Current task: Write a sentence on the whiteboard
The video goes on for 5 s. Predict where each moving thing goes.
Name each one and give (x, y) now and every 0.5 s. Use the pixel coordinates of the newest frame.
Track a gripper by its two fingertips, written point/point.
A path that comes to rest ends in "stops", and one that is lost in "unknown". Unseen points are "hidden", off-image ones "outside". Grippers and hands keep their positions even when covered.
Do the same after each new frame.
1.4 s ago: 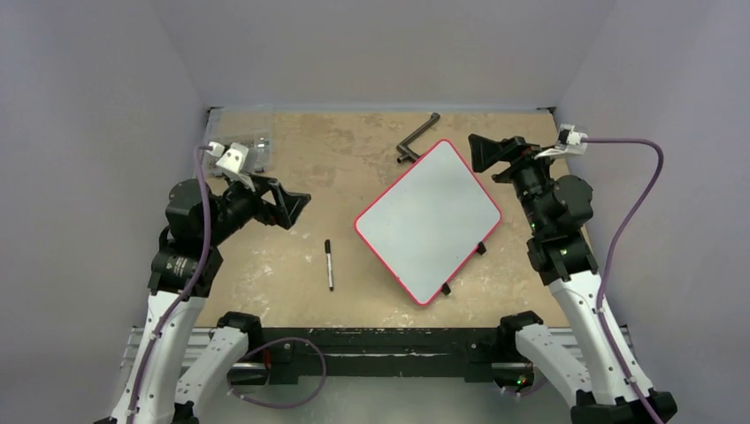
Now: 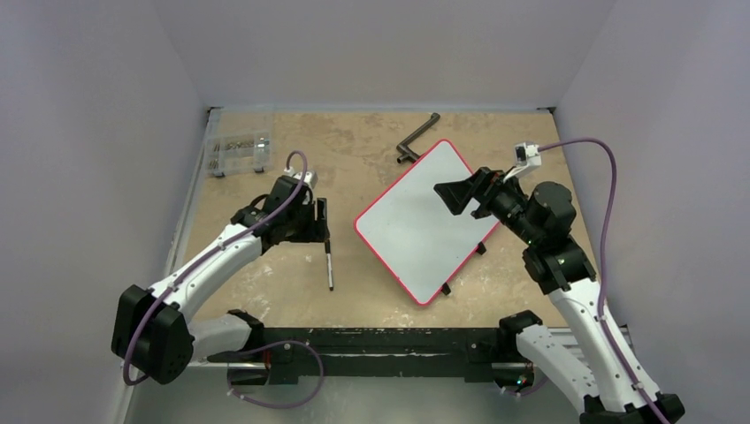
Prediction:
white marker pen: (329, 267) (329, 267) (329, 267) (327, 266) (314, 239) (322, 214) (339, 196) (346, 186) (346, 180) (344, 175) (341, 173)
black marker cap: (328, 246) (328, 246) (328, 246) (327, 245) (308, 218) (305, 194) (317, 181) (322, 174) (321, 170) stops
robot's left gripper: (307, 234)/(328, 235) (312, 241)/(331, 241) (321, 244)/(334, 245) (328, 243)/(329, 243) (308, 213)/(309, 213) (297, 187)/(298, 186) (315, 176)/(315, 175) (319, 172)/(319, 170) (322, 169)/(322, 167) (318, 167)/(318, 165) (316, 166)/(315, 164)
robot's right gripper: (436, 185)/(461, 182) (411, 209)/(437, 202) (412, 210)/(440, 203) (416, 213)/(444, 206) (399, 220)/(419, 207) (384, 203)/(394, 189) (354, 205)/(369, 185) (337, 183)/(353, 168) (337, 175)/(343, 169) (331, 175)/(340, 168) (331, 174)/(333, 172)

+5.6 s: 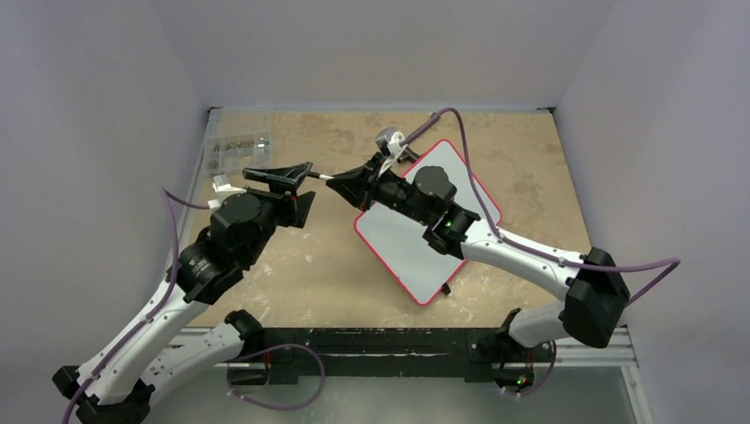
white marker pen: (335, 180) (338, 189) (343, 195) (348, 200) (354, 201) (362, 199) (383, 210) (406, 221) (422, 218) (431, 223) (433, 229)
black marker cap: (312, 175) (318, 185) (320, 193) (323, 194) (315, 196) (298, 210) (294, 242) (312, 249) hidden (319, 251) (319, 251)
robot's left gripper: (312, 191)/(310, 164) (294, 202)/(298, 183) (319, 193)/(322, 184) (322, 186)/(323, 184) (316, 188)/(316, 186) (297, 204)/(297, 201) (285, 244)/(288, 242) (287, 258)/(307, 249) (315, 253)/(337, 250) (336, 218)/(357, 226) (357, 178)/(381, 191)
robot's right gripper: (328, 180)/(330, 178) (339, 192)/(340, 190) (337, 198)/(338, 195) (340, 202)/(341, 200) (356, 206)/(357, 203) (365, 202)/(366, 199) (389, 213)/(391, 211) (409, 224)/(412, 222) (421, 219)/(423, 218) (428, 224)/(431, 223) (431, 230)/(433, 229)

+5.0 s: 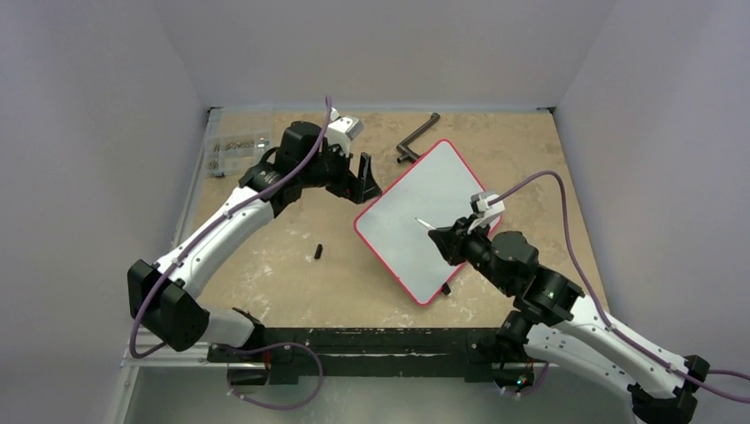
white marker pen: (434, 230) (449, 217) (482, 173) (503, 151) (497, 150) (490, 150) (487, 152) (482, 156) hidden hidden hidden
robot's left gripper: (357, 178)/(381, 191) (363, 197)/(384, 209) (413, 240)/(425, 254) (468, 273)/(473, 279) (463, 280)/(467, 285) (448, 285)/(451, 290) (426, 280)/(429, 283) (411, 281)/(416, 288) (392, 247)/(406, 260) (329, 235)/(348, 238) (317, 242)/(337, 241)
robot's right gripper: (431, 230)/(434, 229) (442, 223)/(445, 222) (477, 172)/(480, 172) (499, 151)/(502, 152) (493, 151)/(497, 151) (487, 152)/(490, 152) (482, 153)/(486, 153) (477, 156)/(481, 156) (497, 163)/(501, 164) (513, 164)/(516, 165) (490, 184)/(493, 185)

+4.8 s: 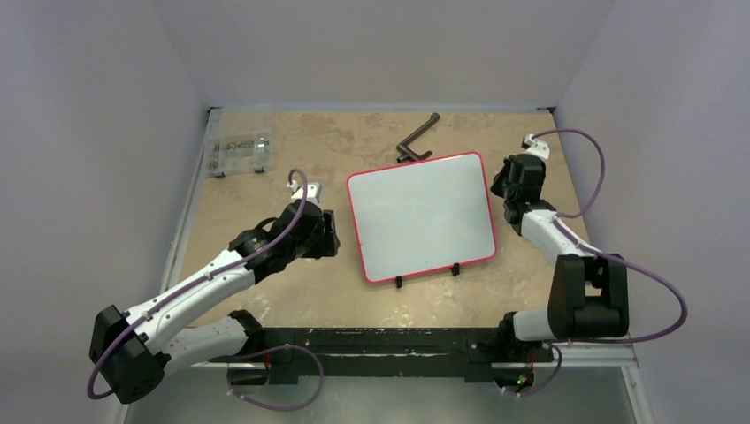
white marker pen: hidden hidden hidden hidden hidden hidden hidden (477, 172) (465, 180) (459, 183) (450, 186)
red-framed whiteboard: (422, 218) (417, 218) (411, 220) (401, 220) (390, 221) (388, 221) (388, 221) (388, 221) (388, 221) (388, 225) (387, 228)
robot's left gripper: (318, 242)/(338, 242) (320, 244)/(339, 243) (328, 243)/(346, 241) (317, 228)/(335, 226) (301, 235)/(319, 232) (291, 231)/(314, 228) (301, 183)/(327, 190) (336, 149)/(355, 160) (346, 169)/(357, 174) (344, 194)/(352, 197) (348, 199)/(351, 200)
robot's right gripper: (498, 177)/(500, 178) (483, 181)/(486, 181) (477, 189)/(480, 190) (469, 200)/(471, 200) (455, 202)/(458, 203) (465, 182)/(468, 183) (473, 173)/(476, 173) (472, 171)/(474, 170) (461, 180)/(463, 179) (455, 184)/(457, 183) (447, 188)/(449, 187)

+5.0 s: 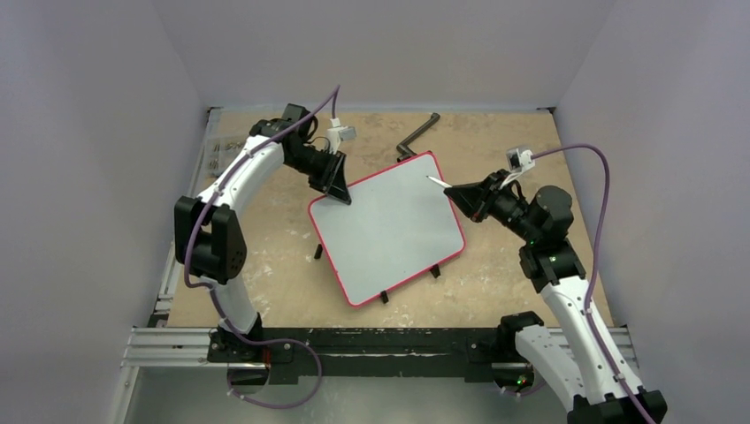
white marker pen: (449, 186) (440, 196) (429, 213) (408, 232) (389, 239) (372, 230) (366, 225) (364, 226) (372, 238) (374, 236) (371, 227)
robot's right gripper: (447, 188)/(449, 187) (438, 198)/(440, 197) (429, 214)/(430, 212) (408, 235)/(409, 232) (385, 248)/(386, 245) (369, 233)/(370, 230) (362, 227)/(364, 225) (361, 227)/(362, 224) (371, 244)/(372, 241) (372, 240)/(374, 238) (368, 227)/(370, 225)

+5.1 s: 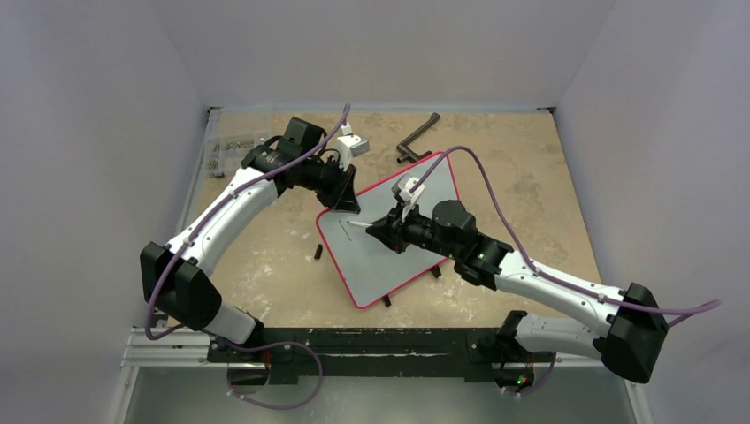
white marker pen: (371, 226) (371, 231) (372, 234) (379, 237) (380, 234) (381, 230) (382, 225) (380, 226) (384, 234) (389, 233) (389, 223)
robot's right gripper: (368, 227)/(370, 225) (367, 232)/(369, 229) (368, 234)/(370, 232) (376, 238)/(377, 236) (375, 236)/(377, 233) (374, 230)/(376, 228) (380, 226)/(383, 224) (373, 223)/(375, 221) (378, 236)/(380, 234) (384, 232)/(386, 230) (385, 222)/(387, 220)

